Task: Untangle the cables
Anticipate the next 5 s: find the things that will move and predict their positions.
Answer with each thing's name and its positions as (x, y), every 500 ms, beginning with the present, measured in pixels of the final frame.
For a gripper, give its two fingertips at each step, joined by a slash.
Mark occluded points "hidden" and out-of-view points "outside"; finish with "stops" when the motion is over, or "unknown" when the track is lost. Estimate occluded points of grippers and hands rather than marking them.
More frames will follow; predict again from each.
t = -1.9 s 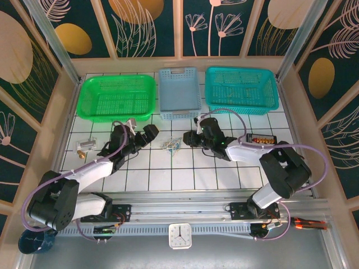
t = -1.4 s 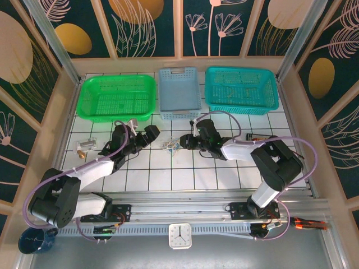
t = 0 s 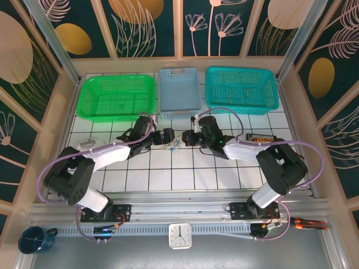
yellow cable: (174, 144) (177, 142) (182, 140) (196, 131) (194, 130) (183, 134) (176, 137) (171, 136) (172, 123) (175, 98) (216, 85)
white cable: (173, 144) (175, 144) (179, 144) (194, 135) (193, 135) (182, 139) (176, 143) (172, 143) (176, 143) stops
blue cable: (174, 146) (175, 146) (180, 145) (195, 135) (193, 135) (182, 139) (176, 143) (173, 142) (176, 140) (177, 138) (178, 138)
yellow cable: (172, 147) (174, 147) (178, 150) (193, 140) (192, 139) (182, 142) (176, 147) (172, 149) (177, 151) stops
robot's left gripper: (155, 136)/(172, 133) (158, 139)/(176, 139) (155, 141)/(173, 141) (155, 141)/(173, 141) (158, 132)/(175, 132) (161, 133)/(177, 137) (167, 132)/(180, 136) (170, 132)/(179, 135) (172, 139)/(174, 139) (170, 145)/(173, 146) (168, 140)/(176, 142)
robot's right gripper: (182, 136)/(182, 136) (185, 135)/(185, 135) (196, 121)/(196, 121) (208, 109)/(208, 109) (193, 119)/(193, 119) (184, 121)/(184, 121) (175, 121)/(176, 121) (171, 125)/(171, 125) (175, 113)/(175, 113) (195, 90)/(195, 90) (228, 75)/(228, 75)

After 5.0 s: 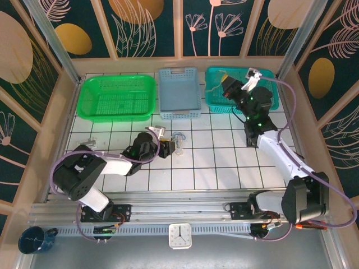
yellow cable: (216, 85) (233, 84) (243, 87) (242, 91) stops
blue cable: (178, 138) (179, 139) (179, 139) (179, 140) (179, 140) (177, 142) (175, 147) stops
robot's left gripper: (169, 141)/(175, 143) (165, 133)/(179, 136) (163, 130)/(178, 133) (160, 132)/(174, 132) (150, 136)/(165, 132) (152, 137)/(165, 129) (152, 140)/(166, 132) (153, 142)/(165, 138) (151, 143)/(160, 144) (156, 147)/(163, 147) (156, 144)/(166, 145)
robot's right gripper: (224, 76)/(224, 77) (246, 73)/(246, 73) (248, 74)/(255, 78) (229, 81)/(235, 85) (186, 116)/(193, 117) (176, 134)/(184, 134) (176, 146)/(180, 145) (176, 140)/(183, 140) (169, 142)/(178, 142) (173, 143)/(179, 142) (174, 143)/(180, 143)

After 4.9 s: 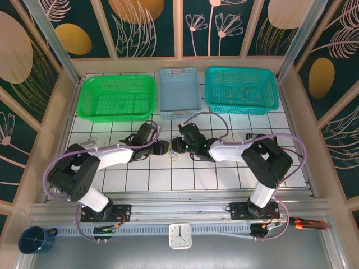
white cable: (173, 147) (174, 147) (175, 146) (175, 146) (175, 146) (174, 144) (174, 142) (171, 136) (167, 128) (161, 116) (157, 108)
robot's left gripper: (156, 145)/(166, 146) (158, 144)/(166, 145) (160, 146)/(167, 147) (163, 147)/(169, 148) (165, 148)/(168, 149) (168, 143)/(168, 143) (165, 132)/(165, 132) (158, 119)/(158, 119) (151, 101)/(151, 101) (138, 76)/(138, 76) (127, 50)/(127, 50)

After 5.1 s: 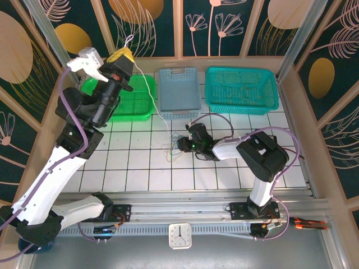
white cable: (156, 107) (158, 103) (159, 101) (160, 97) (162, 91) (166, 83) (170, 76) (159, 75) (121, 67) (134, 75) (129, 87)
blue cable: (177, 143) (174, 140) (171, 138) (170, 139) (172, 140) (175, 140) (178, 140) stops
yellow cable: (174, 154) (171, 150) (168, 147) (168, 147) (169, 145) (170, 143) stops
robot's left gripper: (126, 49)/(126, 49) (135, 45)/(135, 45) (143, 45)/(143, 45) (144, 44)/(144, 44) (144, 29)/(144, 29) outside outside (143, 8)/(143, 8) outside (114, 12)/(114, 12) (108, 22)/(117, 20)
robot's right gripper: (180, 143)/(185, 143) (180, 143)/(187, 142) (179, 134)/(187, 132) (166, 131)/(175, 126) (163, 124)/(167, 123) (172, 133)/(174, 133) (173, 138)/(180, 137) (176, 133)/(185, 130) (187, 133)/(199, 130) (195, 131)/(208, 128) (198, 129)/(211, 127)

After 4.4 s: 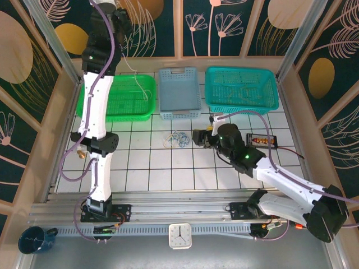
white cable: (135, 73) (130, 85) (126, 96) (122, 106) stops
robot's left gripper: (114, 11)/(114, 11) (109, 22)/(116, 20) (97, 30)/(122, 24) (101, 77)/(125, 73) (116, 113)/(134, 107) (129, 129)/(144, 124) (121, 130)/(136, 121) (116, 131)/(130, 120) (117, 132)/(132, 121) stops
robot's right gripper: (195, 131)/(207, 128) (198, 129)/(211, 127) (199, 129)/(211, 127) (196, 134)/(208, 132) (189, 143)/(199, 141) (175, 151)/(182, 149) (162, 147)/(168, 145) (161, 149)/(168, 147) (162, 151)/(168, 148) (164, 153)/(166, 152) (166, 154)/(166, 154)

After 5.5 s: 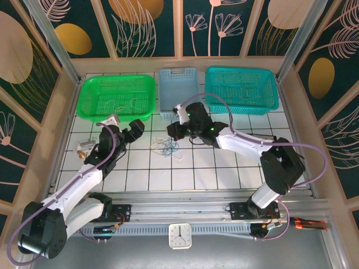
robot's right gripper: (167, 130)/(167, 130) (169, 133)/(171, 133) (158, 151)/(160, 150) (177, 146)/(179, 146) (166, 146)/(170, 145) (160, 155)/(164, 153) (165, 152)/(169, 150) (166, 153)/(170, 150) (163, 148)/(168, 145) (163, 147)/(167, 144) (164, 149)/(165, 149)

